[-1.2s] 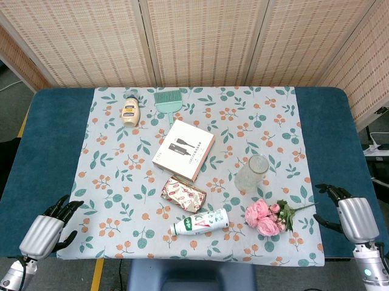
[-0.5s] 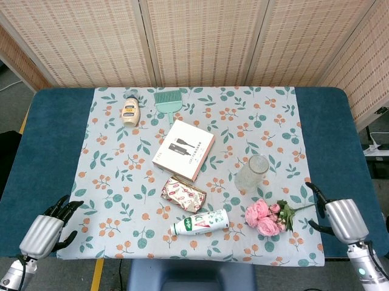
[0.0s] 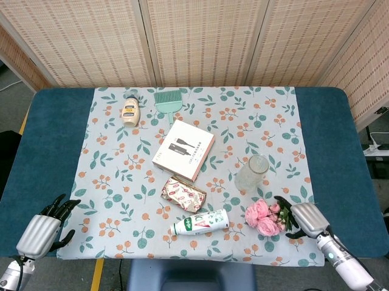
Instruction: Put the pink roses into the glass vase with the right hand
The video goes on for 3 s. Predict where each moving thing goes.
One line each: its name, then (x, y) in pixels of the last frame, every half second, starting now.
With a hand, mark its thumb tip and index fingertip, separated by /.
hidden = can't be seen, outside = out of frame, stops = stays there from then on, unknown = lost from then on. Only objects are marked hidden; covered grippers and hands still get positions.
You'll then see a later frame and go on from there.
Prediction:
pink rose bouquet: (272, 217) (275, 223) (279, 217) (291, 192) (289, 158) (287, 154) (283, 154)
right robot hand: (286, 235)/(275, 197) (286, 232)/(277, 209) (293, 222)/(282, 202) (303, 200)/(295, 181) (295, 170)/(290, 151) (290, 168)/(286, 150) (285, 171)/(284, 150)

